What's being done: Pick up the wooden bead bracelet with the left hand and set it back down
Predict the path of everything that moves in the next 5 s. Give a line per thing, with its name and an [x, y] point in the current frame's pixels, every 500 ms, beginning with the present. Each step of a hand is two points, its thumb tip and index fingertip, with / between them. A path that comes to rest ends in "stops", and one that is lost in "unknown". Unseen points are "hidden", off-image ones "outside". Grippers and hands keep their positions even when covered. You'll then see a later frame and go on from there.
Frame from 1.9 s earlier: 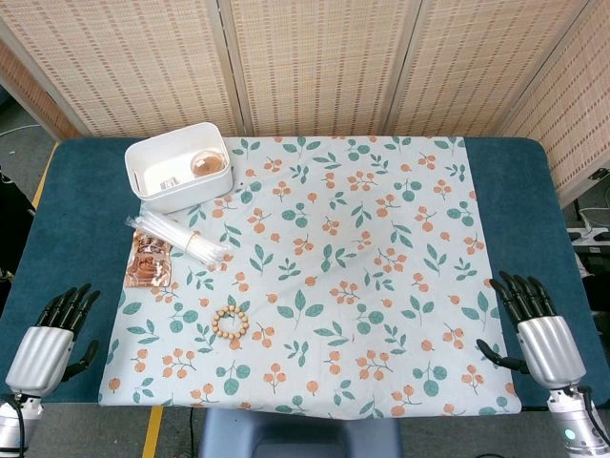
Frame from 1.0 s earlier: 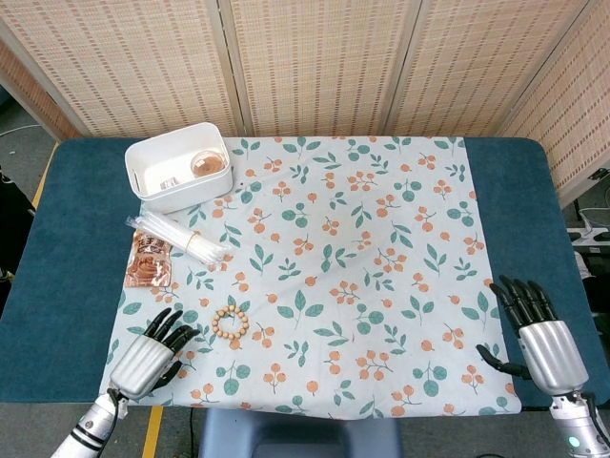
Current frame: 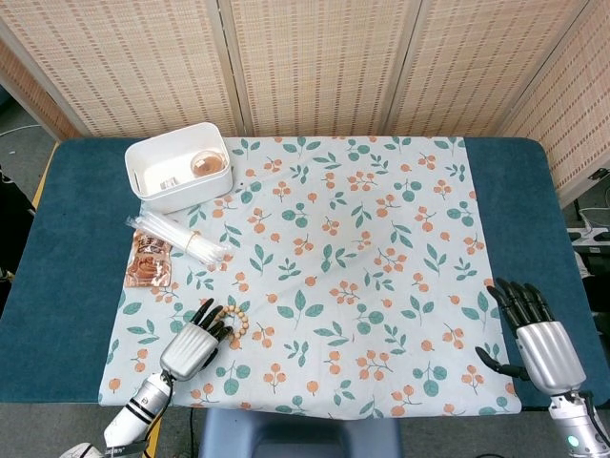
wooden bead bracelet: [230, 323] [229, 323] [227, 323] [224, 328] [217, 324] [210, 319] [202, 302] [179, 268] [153, 250] [149, 251] [141, 254]
left robot hand: [217, 349]/[232, 329] [220, 344]/[232, 330] [219, 340]/[230, 327] [216, 341]/[227, 326] [213, 339]/[223, 325] [210, 331]/[217, 317] [201, 308]/[204, 295] [175, 270]/[179, 269] [153, 245]/[157, 257] [148, 246]/[153, 258] [135, 246]/[146, 258]
right robot hand: [476, 347]/[487, 287] [473, 353]/[482, 291] [472, 354]/[480, 292] [472, 355]/[480, 292] [471, 356]/[479, 293] [470, 357]/[478, 294] [470, 358]/[477, 295] [469, 360]/[476, 296] stops

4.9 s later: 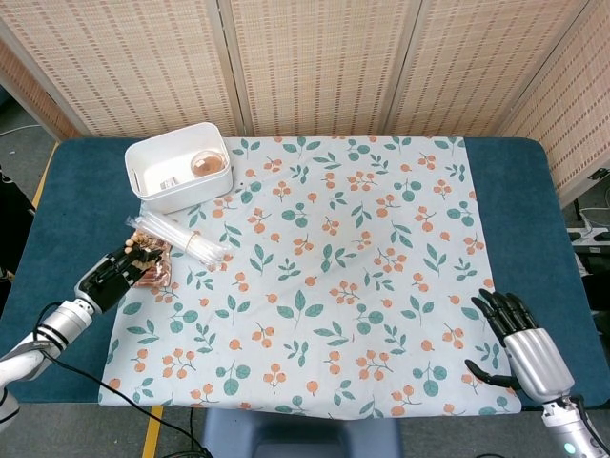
wooden bead bracelet: [141, 254] [142, 256] [146, 259] [149, 263] [149, 265] [150, 269] [152, 271] [153, 274] [156, 280] [160, 284] [165, 284]
left robot hand: [135, 245]/[147, 258] [132, 249]/[144, 261] [130, 251]/[147, 265] [139, 252]/[151, 269] [147, 253]/[152, 271] [151, 256]/[155, 273] [152, 258]/[158, 274] [142, 259]/[157, 278] [150, 267]/[159, 284] [159, 272]/[162, 289] [164, 274]/[175, 283]

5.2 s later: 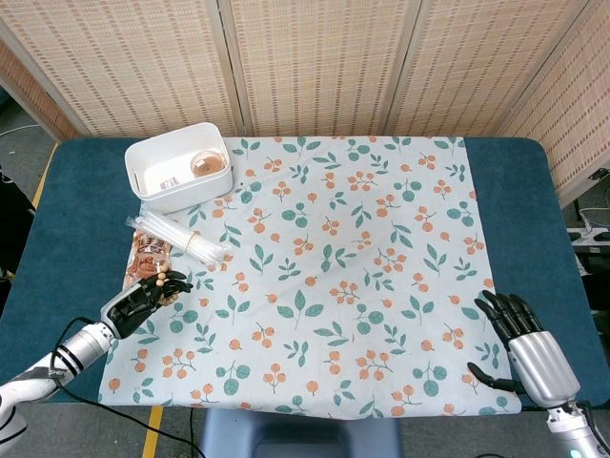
wooden bead bracelet: [167, 284] [170, 285] [168, 287] [167, 292] [169, 295] [170, 298] [175, 299] [176, 300] [176, 302] [177, 305] [179, 306]
left robot hand: [166, 276]/[183, 278] [164, 277]/[184, 278] [158, 277]/[175, 287] [162, 281]/[172, 297] [168, 285]/[175, 302] [173, 287]/[179, 303] [179, 289]/[192, 306] [180, 291]/[197, 308] [175, 293]/[188, 307] [176, 295]/[186, 308] [186, 299]/[204, 314]
right robot hand: [468, 364]/[475, 300] [467, 364]/[473, 300] [466, 364]/[472, 301] [465, 365]/[470, 302] [464, 377]/[469, 313] [465, 381]/[470, 315] stops

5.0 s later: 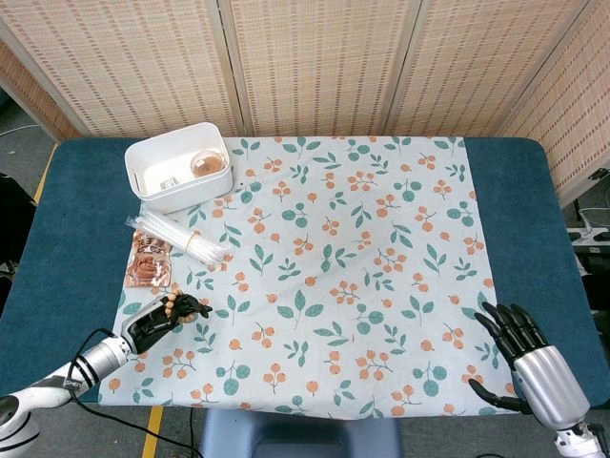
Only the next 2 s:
wooden bead bracelet: [179, 306] [181, 307] [198, 305] [213, 312] [213, 312]
left robot hand: [186, 299]/[204, 314] [185, 322]/[209, 322] [197, 337]/[203, 312] [185, 332]/[195, 310] [164, 333]/[173, 305]

